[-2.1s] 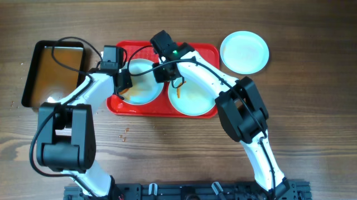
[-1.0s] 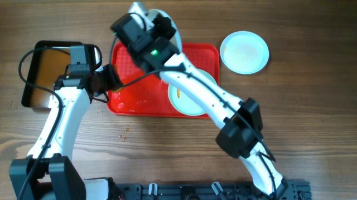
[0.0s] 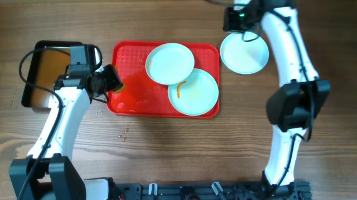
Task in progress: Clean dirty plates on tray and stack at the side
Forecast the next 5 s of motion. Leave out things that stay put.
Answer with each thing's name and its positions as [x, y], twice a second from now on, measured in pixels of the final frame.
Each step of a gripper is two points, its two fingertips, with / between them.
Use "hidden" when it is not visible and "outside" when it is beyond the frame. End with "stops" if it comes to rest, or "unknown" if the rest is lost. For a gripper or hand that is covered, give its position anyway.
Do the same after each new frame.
light blue plate: [170, 63] [170, 63] [169, 63] [172, 61] [205, 57] [238, 53] [244, 52] stops
light blue plate: [193, 92] [193, 92] [193, 92] [193, 92] [193, 92] [193, 92] [193, 92] [193, 92] [193, 92] [190, 90] [179, 83]
robot's right gripper: [222, 28]/[223, 28] [181, 54]/[197, 55] [186, 59]/[197, 60] [188, 62]/[188, 62] [245, 28]/[245, 29] [263, 44]/[278, 52] [204, 78]/[215, 79] [209, 102]/[213, 103] [203, 103]/[218, 105] [202, 103]/[210, 105] [200, 87]/[209, 90]

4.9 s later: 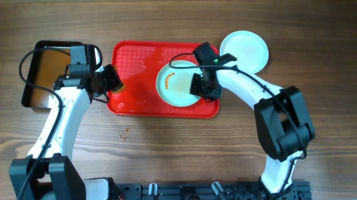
light blue plate: [180, 83] [175, 82] [164, 82] [157, 83] [158, 77] stops
orange and green sponge: [116, 80] [116, 78] [127, 74] [137, 71] [156, 75] [150, 79] [146, 78] [142, 77] [146, 74] [145, 73] [139, 71]
robot's left gripper: [115, 79]/[115, 79] [115, 78]/[115, 78] [115, 78]/[115, 78] [138, 70]/[138, 70] [156, 74]/[156, 74] [148, 78]/[148, 78] [143, 69]/[143, 69] [138, 76]/[138, 76] [134, 60]/[134, 60] [147, 79]/[147, 79] [130, 61]/[130, 61]
robot's right gripper: [194, 93]/[204, 96] [193, 93]/[198, 94] [185, 75]/[185, 75] [179, 82]/[179, 82] [180, 78]/[180, 78] stops

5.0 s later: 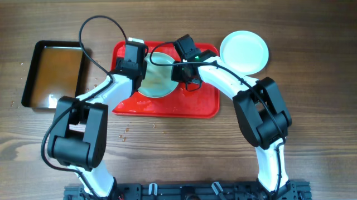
light blue plate: [157, 75] [158, 75] [158, 74] [158, 74] [157, 74] [157, 73] [169, 69] [198, 44] [204, 29] [196, 48] [226, 45]
orange and green sponge: [139, 71] [148, 74] [151, 75] [150, 72] [148, 70] [140, 66] [127, 68] [132, 80] stops
robot's left gripper: [130, 61]/[130, 61] [144, 68]/[144, 68] [140, 70]/[140, 70] [135, 52]/[135, 51] [146, 66]/[146, 66] [130, 55]/[130, 55] [122, 68]/[122, 68] [131, 78]/[132, 78] stops
robot's right gripper: [179, 77]/[179, 77] [179, 77]/[179, 77] [180, 77]/[180, 77] [180, 76]/[180, 76] [180, 76]/[180, 76] [178, 76]/[178, 76] [192, 63]/[193, 63] [219, 16]/[219, 16] [210, 11]/[210, 11] [207, 24]/[207, 24] [255, 24]/[255, 24]

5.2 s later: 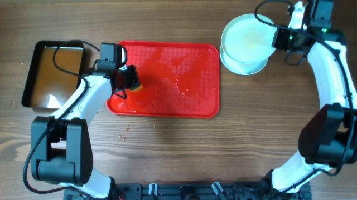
light blue plate: [248, 38] [245, 51] stops
orange and green sponge: [134, 80] [134, 79] [97, 77] [63, 82] [61, 84] stops
robot's left gripper: [133, 78]/[134, 78] [134, 78]/[134, 78] [113, 60]/[113, 60] [58, 81]/[61, 77] [46, 68]/[59, 49] [66, 85]/[78, 63] stops
robot's right gripper: [276, 39]/[276, 39] [261, 50]/[274, 56] [166, 72]/[185, 68] [161, 75]/[181, 69] [161, 74]/[182, 69] [195, 94]/[223, 91] [205, 106]/[235, 103] [221, 81]/[253, 78] [235, 105]/[260, 99] [240, 107]/[267, 99] [253, 102]/[282, 100]

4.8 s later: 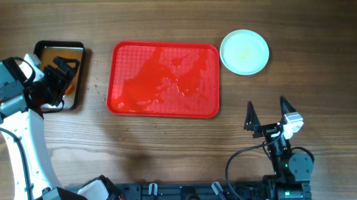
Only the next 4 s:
robot's left gripper: [66, 85]/[78, 63] [66, 85]/[78, 63] [66, 86]/[78, 64] [99, 103]/[121, 95] [98, 108]/[122, 106] [92, 113]/[117, 106] [89, 106]/[119, 105] [91, 105]/[122, 106] [91, 105]/[122, 106]

